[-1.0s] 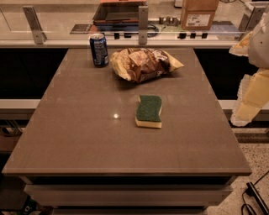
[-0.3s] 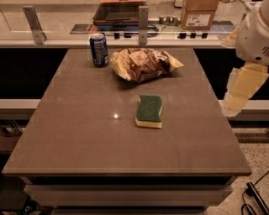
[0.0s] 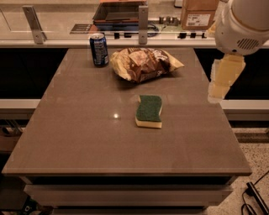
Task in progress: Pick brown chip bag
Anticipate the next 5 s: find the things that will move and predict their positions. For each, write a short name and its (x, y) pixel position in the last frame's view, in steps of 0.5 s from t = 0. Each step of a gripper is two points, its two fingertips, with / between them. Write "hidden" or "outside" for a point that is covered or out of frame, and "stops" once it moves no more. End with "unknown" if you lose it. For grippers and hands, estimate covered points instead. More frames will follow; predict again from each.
robot gripper with yellow fingers: (214, 100)/(207, 34) (195, 88)/(186, 28) (182, 81)/(175, 25) (167, 77)/(163, 26) (160, 78)/(157, 30) (158, 79)/(154, 32) (152, 80)/(150, 35) (148, 82)/(146, 38) (147, 84)/(143, 43) (146, 82)/(142, 50) (144, 74)/(142, 57)

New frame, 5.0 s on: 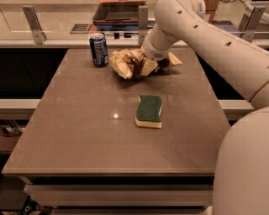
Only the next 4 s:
brown chip bag: (142, 63) (141, 63) (141, 63) (142, 61) (145, 58) (150, 52) (152, 44) (152, 35) (152, 24)
robot gripper with yellow fingers: (144, 74)/(142, 57) (142, 72)/(142, 60) (142, 72)/(142, 60) (145, 70)/(144, 57) (150, 66)/(149, 53) (155, 60)/(154, 46) (157, 53)/(157, 39) (157, 45)/(157, 31) (158, 35)/(158, 21)

